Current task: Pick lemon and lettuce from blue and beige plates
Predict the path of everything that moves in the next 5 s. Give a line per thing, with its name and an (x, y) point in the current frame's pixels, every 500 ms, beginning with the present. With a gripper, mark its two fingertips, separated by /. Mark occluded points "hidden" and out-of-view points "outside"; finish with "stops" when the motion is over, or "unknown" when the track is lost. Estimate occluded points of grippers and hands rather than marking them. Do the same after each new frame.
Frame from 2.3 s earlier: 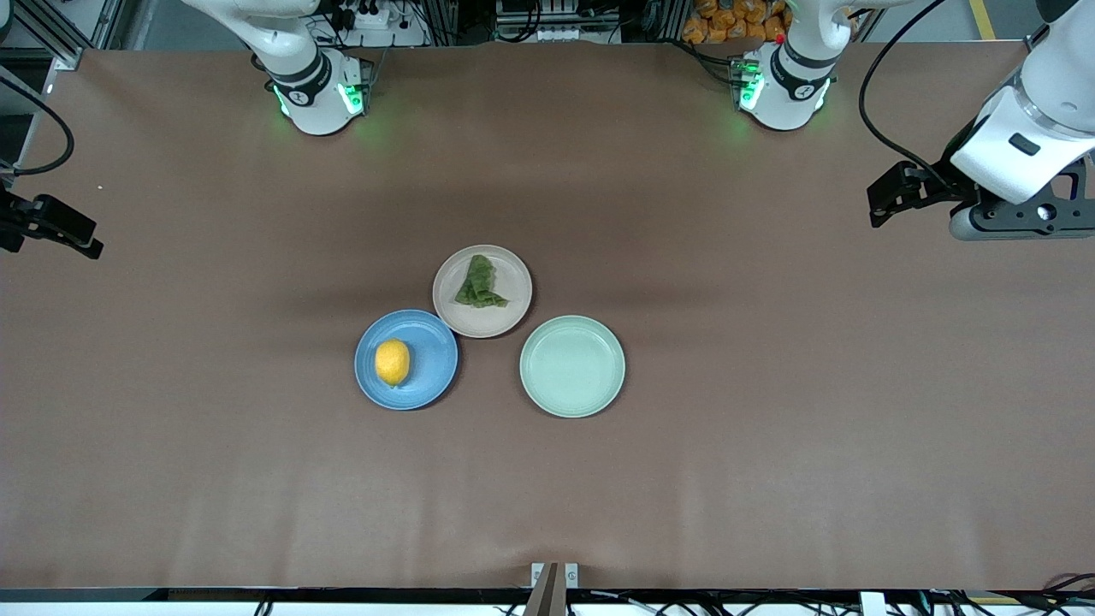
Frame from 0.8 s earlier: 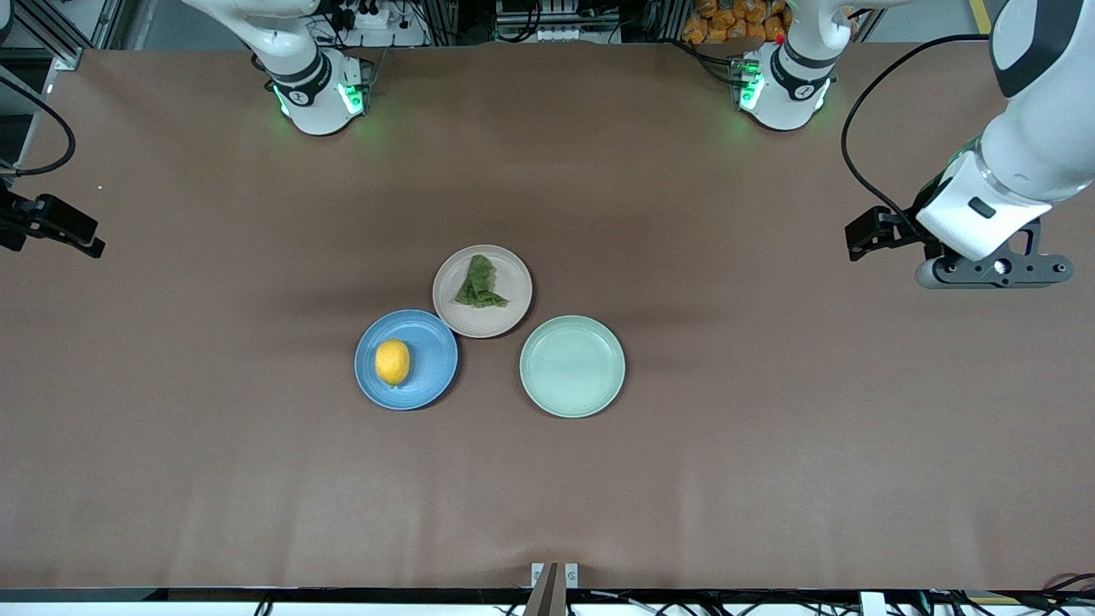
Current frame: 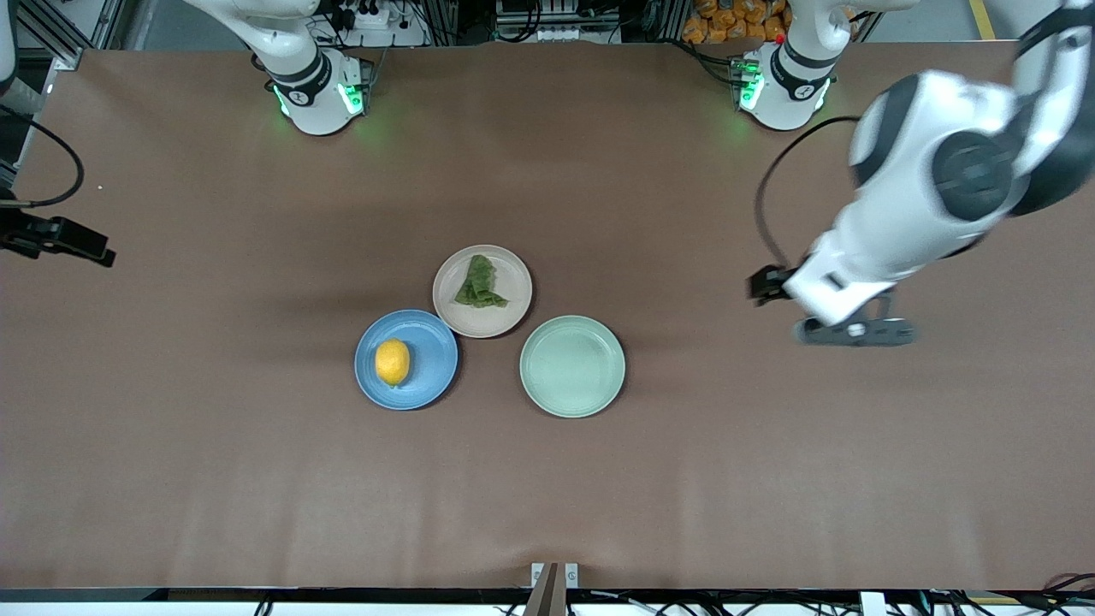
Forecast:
robot's left gripper: (760, 301)/(822, 302) (675, 322)/(729, 313) (624, 329)/(674, 314) (579, 327)/(626, 309) (553, 329)/(598, 311) (517, 326)/(560, 310) (488, 307)/(533, 297) (475, 289)/(520, 283) (468, 279)/(511, 276) (465, 287)/(508, 287) (461, 293)/(504, 292)
robot's right gripper: (44, 253)/(111, 260) (74, 250)/(138, 255) (118, 242)/(181, 246) (175, 245)/(234, 252) (205, 266)/(263, 270) (252, 299)/(307, 302) (303, 328)/(353, 329) (331, 345)/(379, 346) (353, 357)/(398, 357) (368, 363)/(413, 362) (371, 364)/(415, 363)

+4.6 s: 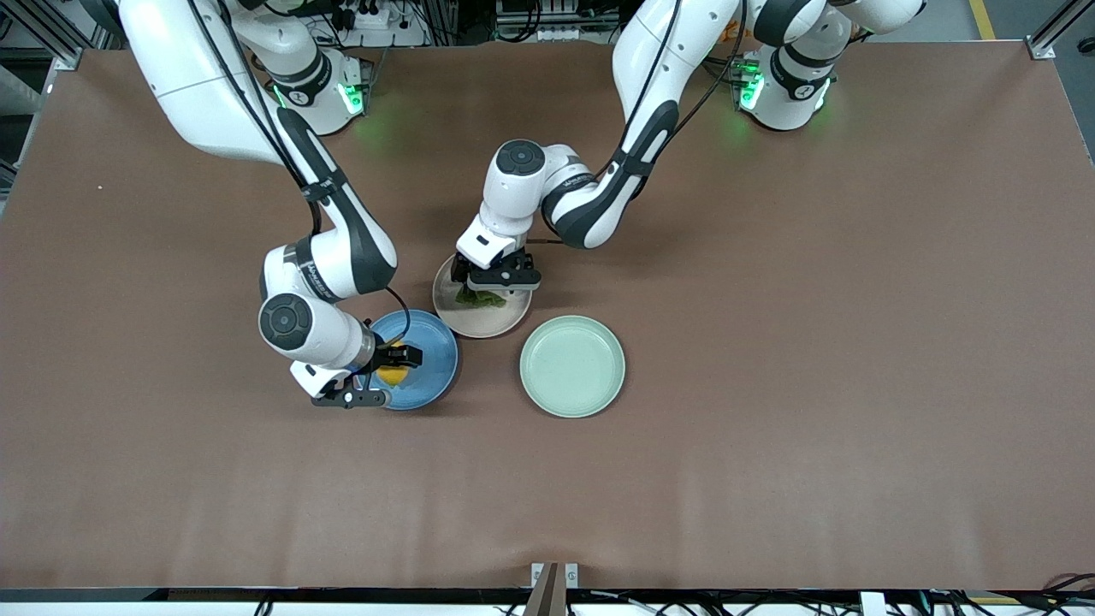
yellow lemon: (392, 361) (392, 361) (392, 361) (391, 361) (375, 363) (342, 362) (313, 360) (274, 355) (247, 348) (256, 346) (258, 346)
robot's right gripper: (370, 363)/(414, 362) (371, 364)/(415, 363) (376, 365)/(415, 364) (382, 366)/(410, 365) (366, 366)/(395, 365) (327, 367)/(357, 363) (304, 362)/(334, 358) (263, 361)/(293, 355) (235, 352)/(264, 346) (246, 351)/(274, 345) (249, 353)/(277, 347)

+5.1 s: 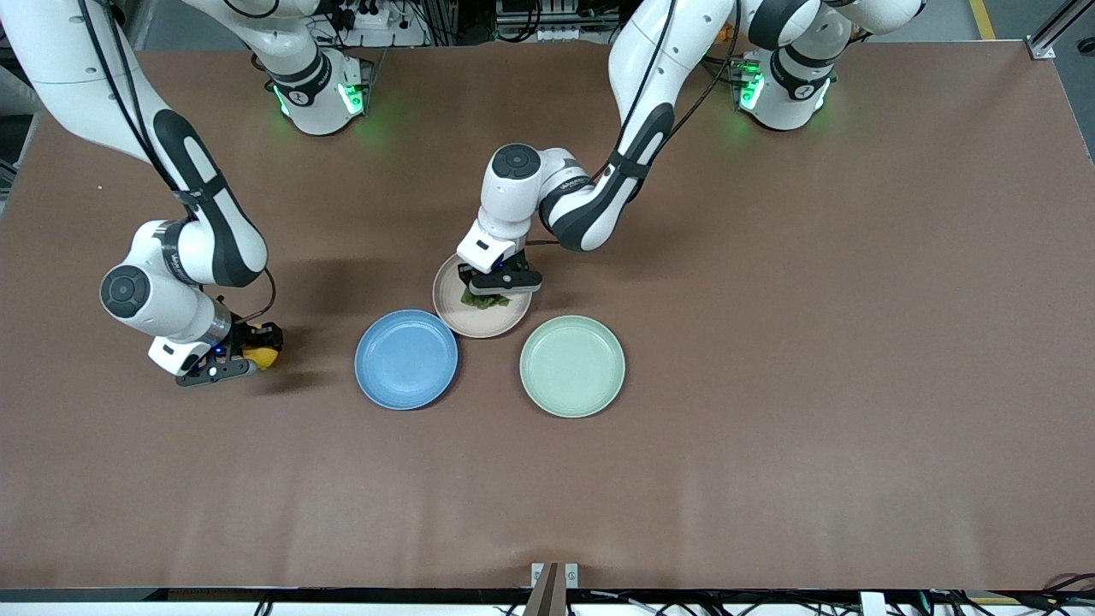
green lettuce leaf: (482, 287) (480, 292) (496, 295) (545, 307) (595, 340) (648, 354) (700, 363) (739, 366) (777, 366) (762, 372) (758, 373)
robot's left gripper: (479, 297)/(492, 296) (479, 296)/(480, 296) (498, 295)/(499, 295) (548, 310)/(549, 310) (607, 346)/(608, 346) (660, 367)/(661, 367) (713, 378)/(714, 378) (754, 387)/(755, 387) (792, 387)/(793, 387) (797, 378)/(816, 372) (800, 371)/(848, 351)
robot's right gripper: (249, 353)/(277, 347) (237, 351)/(280, 341) (229, 351)/(273, 340) (251, 361)/(296, 344) (242, 350)/(289, 332) (244, 331)/(292, 313) (245, 315)/(293, 298) (234, 307)/(282, 290) (225, 304)/(273, 289) (212, 300)/(262, 285) (207, 297)/(259, 282)

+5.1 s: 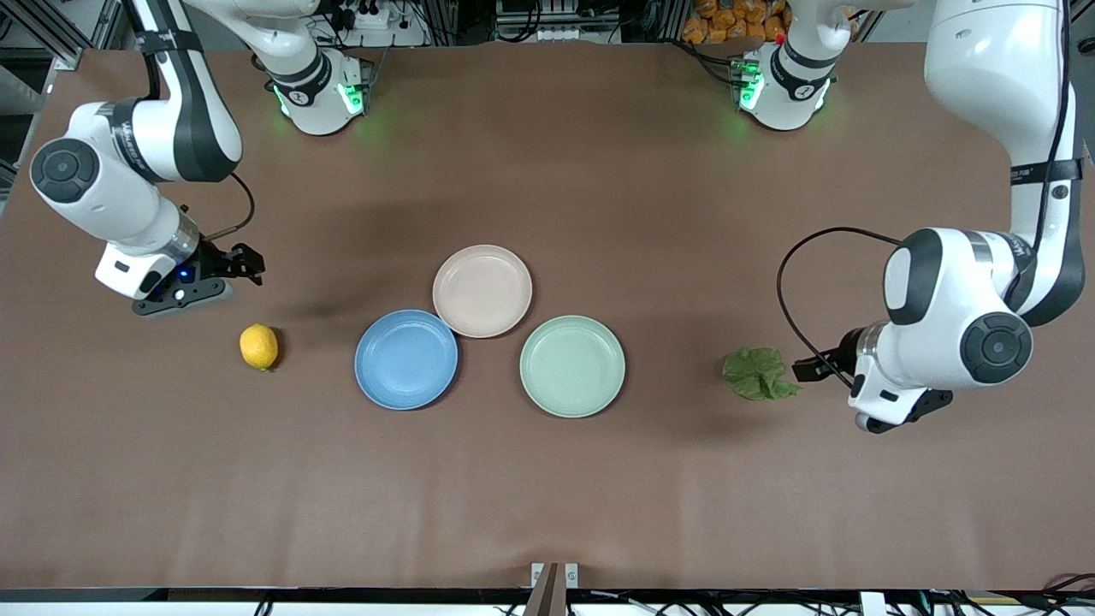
robot's left gripper: (800, 368)/(848, 347) (792, 336)/(839, 316) (796, 292)/(842, 273) (819, 283)/(870, 267) (850, 283)/(908, 272) (877, 257)/(944, 252) (896, 213)/(968, 209) (907, 204)/(985, 206) (909, 201)/(988, 205) (900, 194)/(978, 199) (900, 194)/(978, 199)
robot's right gripper: (206, 296)/(257, 281) (199, 294)/(252, 280) (191, 292)/(245, 278) (171, 285)/(228, 270) (138, 265)/(200, 250) (115, 253)/(181, 239) (86, 255)/(156, 241) (58, 252)/(131, 245) (56, 255)/(132, 247) (41, 253)/(120, 246) (42, 240)/(119, 237)

